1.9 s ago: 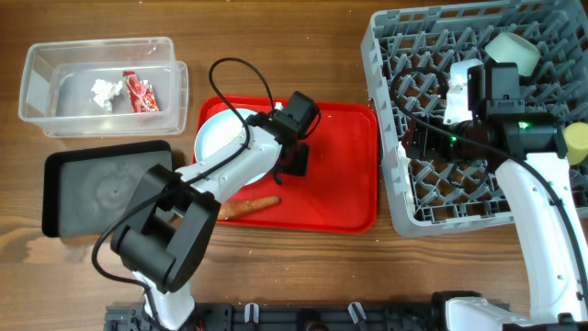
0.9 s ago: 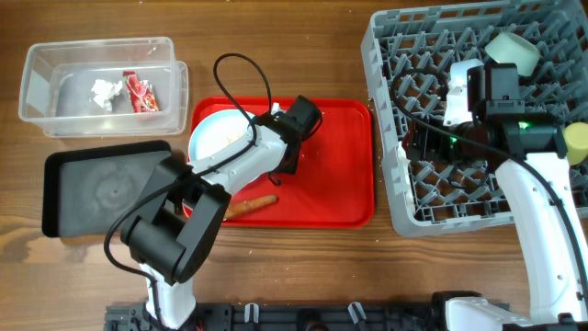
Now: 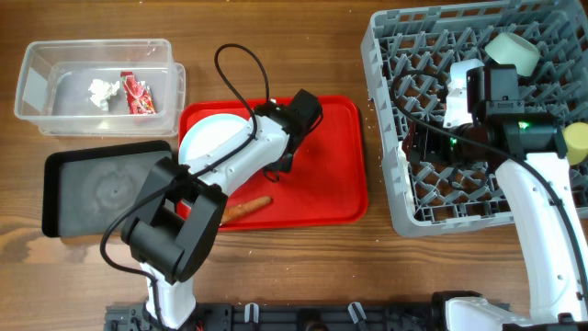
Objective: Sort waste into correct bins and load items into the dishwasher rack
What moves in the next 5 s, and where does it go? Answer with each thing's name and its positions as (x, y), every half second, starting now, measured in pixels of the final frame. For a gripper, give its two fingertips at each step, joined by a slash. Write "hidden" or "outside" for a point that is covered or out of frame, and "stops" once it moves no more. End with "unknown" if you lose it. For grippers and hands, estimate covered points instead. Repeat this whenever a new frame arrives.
light blue plate: (220, 153) (215, 156) (199, 156) (153, 164) (139, 171) (128, 168) (114, 162) (110, 156) (161, 147) (251, 137) (283, 151)
white rice: (220, 152) (215, 155) (199, 156) (153, 165) (135, 179) (130, 186) (126, 190) (122, 194) stops
robot's left gripper: (259, 159)/(259, 159) (254, 162)/(254, 162) (240, 160)/(240, 160) (192, 145)/(192, 145) (158, 140)/(158, 140) (119, 132)/(119, 132) (91, 134)/(91, 134) (92, 134)/(92, 134) (147, 126)/(147, 126) (275, 128)/(275, 128) (311, 146)/(326, 147)

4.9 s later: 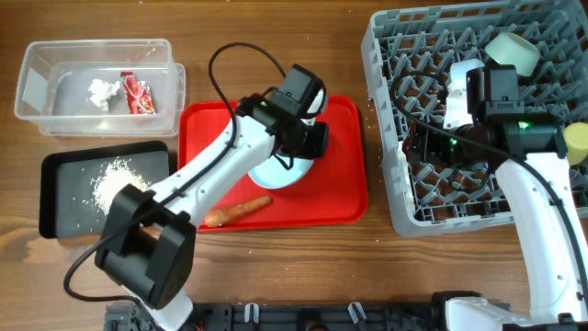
light blue plate: (283, 151) (283, 152) (282, 153) (288, 145) (333, 76) (427, 44) hidden (403, 71) stops
robot's left gripper: (318, 148)/(321, 148) (206, 129)/(244, 116) (152, 149)/(192, 122) (152, 150)/(192, 123) (152, 150)/(192, 123) (152, 150)/(192, 123) (152, 150)/(192, 123) (152, 150)/(192, 123) (152, 150)/(192, 123) (203, 202)/(244, 176) (238, 223)/(255, 183)
robot's right gripper: (405, 147)/(443, 153) (394, 129)/(434, 131) (312, 132)/(347, 125) (319, 158)/(324, 157) (358, 96)/(358, 96) (491, 59)/(492, 59) (468, 76)/(469, 76) (395, 90)/(414, 89) (329, 124)/(365, 106) (371, 121)/(414, 116) (413, 117)/(458, 122)

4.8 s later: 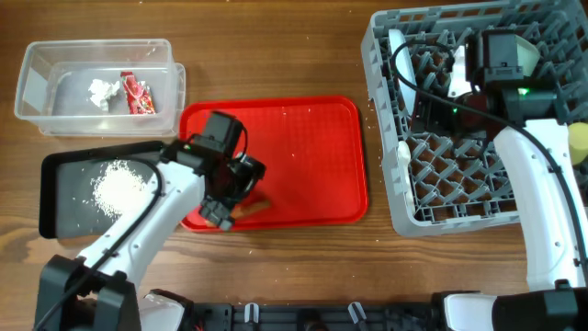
carrot: (238, 212) (238, 212) (230, 204) (211, 167) (100, 180) (103, 200) (98, 201) stops
robot's left gripper: (235, 218)/(260, 179) (232, 225)/(248, 186) (224, 204)/(226, 197) (205, 162)/(208, 157) (94, 182)/(95, 175) (93, 214)/(95, 190) (122, 141)/(139, 115) (193, 193)/(238, 184) (171, 192)/(219, 187) (166, 192)/(215, 187) (166, 192)/(215, 187)
robot's right gripper: (414, 117)/(458, 122) (413, 117)/(458, 122) (413, 118)/(458, 123) (413, 118)/(458, 123) (413, 118)/(458, 123) (413, 118)/(458, 124) (392, 101)/(438, 103) (387, 122)/(431, 125) (417, 152)/(468, 152) (419, 189)/(469, 190) (425, 190)/(477, 192)

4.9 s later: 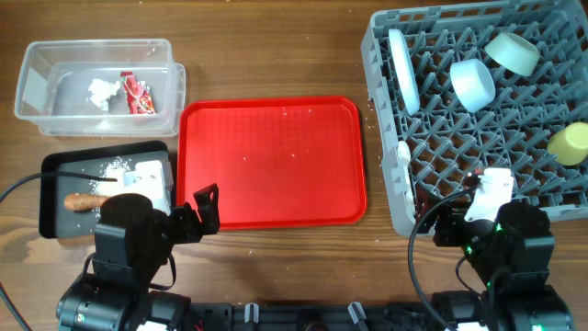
robot's left gripper: (166, 192)/(215, 187) (165, 192)/(214, 187) (165, 192)/(214, 187) (165, 192)/(214, 187) (155, 198)/(201, 189) (158, 175)/(203, 173) stops
robot's right gripper: (420, 189)/(471, 191) (439, 169)/(491, 171) (425, 170)/(475, 169) stops

